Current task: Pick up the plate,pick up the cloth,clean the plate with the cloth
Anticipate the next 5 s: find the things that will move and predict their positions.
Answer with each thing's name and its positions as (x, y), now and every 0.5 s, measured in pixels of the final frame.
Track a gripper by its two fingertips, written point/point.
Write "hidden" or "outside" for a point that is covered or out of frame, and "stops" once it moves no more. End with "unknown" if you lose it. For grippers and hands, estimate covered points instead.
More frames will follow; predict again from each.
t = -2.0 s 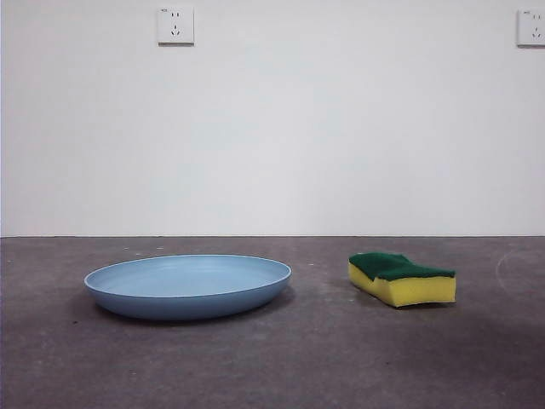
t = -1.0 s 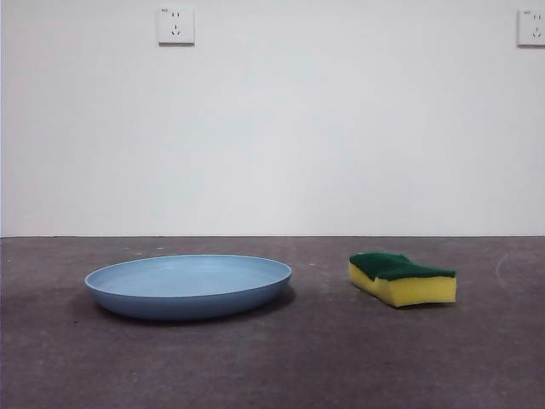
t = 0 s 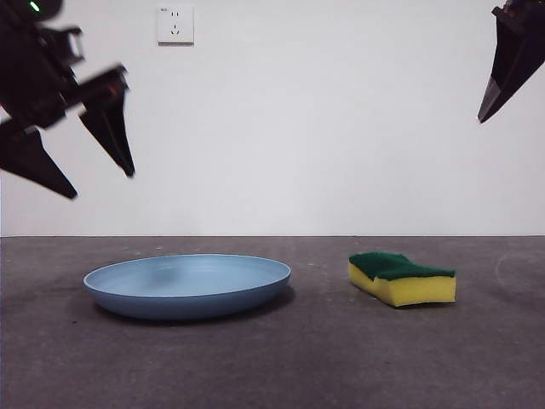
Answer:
blue plate: (187, 286) (187, 286) (201, 286) (194, 191) (170, 107) (162, 92) (162, 136) (247, 133) (295, 103) (273, 130) (294, 104)
yellow and green sponge: (401, 279) (401, 279) (401, 279) (401, 279) (401, 279) (404, 280) (387, 199) (320, 111) (258, 96) (354, 124) (269, 80)
left gripper: (74, 196)/(131, 175) (87, 273)/(146, 260) (120, 282)/(137, 277) (118, 175)/(125, 173) (92, 88)/(99, 86) (82, 73)/(89, 71) (85, 111)/(92, 110) (159, 122)/(166, 119) (195, 94)/(201, 90) (182, 117)/(188, 114) (200, 103)/(206, 100)
right gripper: (480, 122)/(543, 155) (480, 122)/(543, 155) (467, 101)/(543, 138) (391, 116)/(462, 143) (360, 223)/(429, 232) (371, 280)/(424, 273) (374, 201)/(401, 194) (311, 111)/(329, 105) (248, 98)/(266, 92) (347, 129)/(363, 122) (260, 84)/(277, 79)

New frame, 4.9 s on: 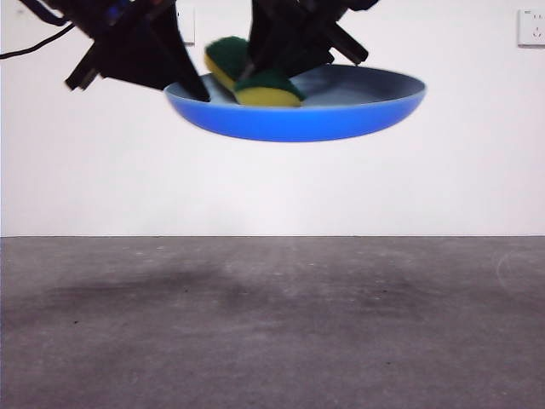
blue plate: (295, 102) (287, 119) (276, 128) (162, 230) (187, 281) (185, 286) stops
yellow and green sponge: (254, 75) (378, 118) (264, 83) (351, 3) hidden (386, 72) (378, 248) (381, 279) stops
left gripper: (201, 102)/(207, 100) (194, 109)/(201, 104) (182, 122)/(189, 120) (95, 189)/(101, 188) (111, 254)/(126, 253) (92, 146)/(150, 135) (44, 20)/(76, 0) (39, 28)/(72, 3) (62, 32)/(93, 22) outside outside
right gripper: (244, 78)/(261, 73) (370, 125)/(385, 118) (258, 85)/(275, 80) (346, 2)/(363, 2) outside (377, 71)/(395, 65) (365, 248)/(395, 242) (351, 259)/(425, 252) (396, 136)/(423, 138) outside (496, 43)/(501, 45)

